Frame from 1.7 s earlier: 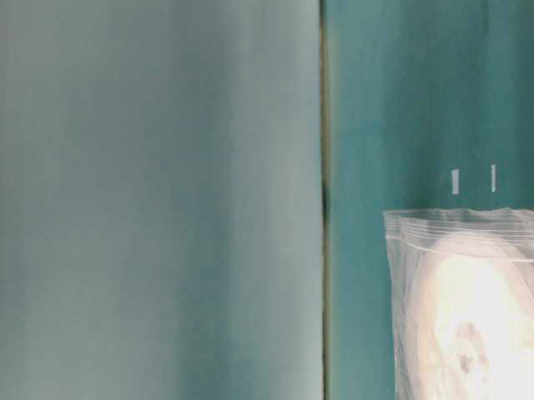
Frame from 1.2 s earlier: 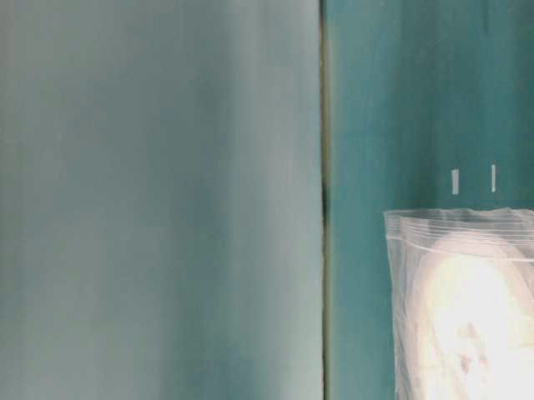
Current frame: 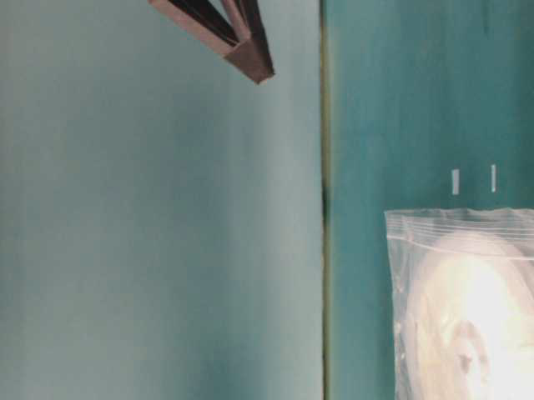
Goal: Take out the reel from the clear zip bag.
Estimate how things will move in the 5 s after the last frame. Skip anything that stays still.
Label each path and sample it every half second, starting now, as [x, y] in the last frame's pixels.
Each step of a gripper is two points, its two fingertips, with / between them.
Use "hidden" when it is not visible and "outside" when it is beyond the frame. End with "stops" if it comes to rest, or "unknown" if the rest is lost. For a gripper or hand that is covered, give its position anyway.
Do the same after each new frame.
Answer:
black robot gripper: [264, 81]/[269, 78] [267, 81]/[272, 78] [270, 82]/[275, 78] [272, 81]/[277, 77] [288, 80]/[293, 77] [345, 99]/[355, 87] [390, 170]/[404, 149] [435, 241]/[449, 214] [429, 254]/[447, 226] [445, 248]/[465, 220] [450, 271]/[469, 242]

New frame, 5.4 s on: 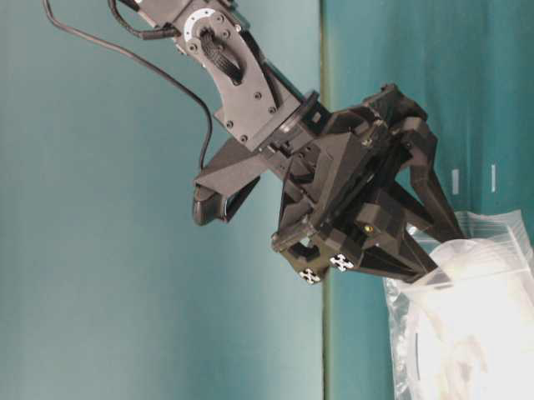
white plastic reel: [474, 362] [474, 362] [475, 361] [475, 332] [475, 302] [474, 269] [473, 244] [471, 206] [469, 168] [468, 133] [469, 107]
black robot gripper: [447, 282]/[468, 250] [450, 295]/[464, 258] [461, 279]/[467, 258] [460, 246]/[465, 225] [459, 212]/[463, 191] [461, 176]/[466, 155] [462, 150]/[466, 129] [461, 111]/[465, 91] [460, 72]/[463, 53] [460, 33]/[463, 15] [460, 16]/[463, 0]

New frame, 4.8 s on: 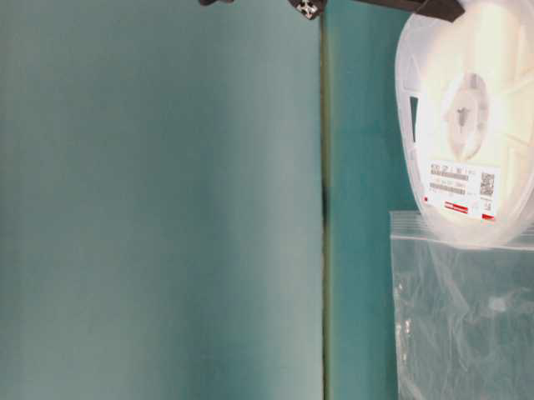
white plastic reel: [469, 116] [469, 94] [469, 77] [470, 68] [471, 60] [473, 56] stops
clear zip bag: [472, 333] [472, 333] [472, 333] [472, 333] [472, 332] [472, 327] [471, 325] [470, 330] [461, 329] [444, 339] [429, 349]

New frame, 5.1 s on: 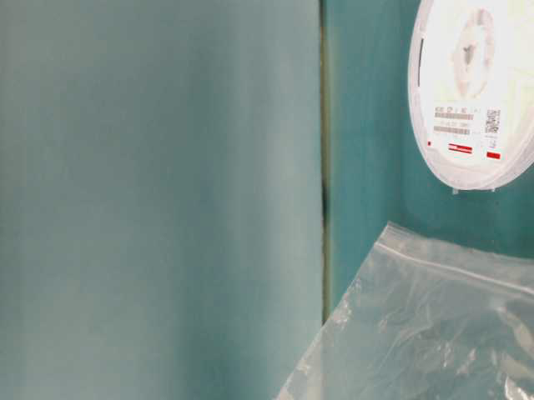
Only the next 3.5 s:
clear zip bag: [426, 351] [385, 355] [340, 353] [305, 358] [299, 361] [343, 342] [444, 291] [484, 271]

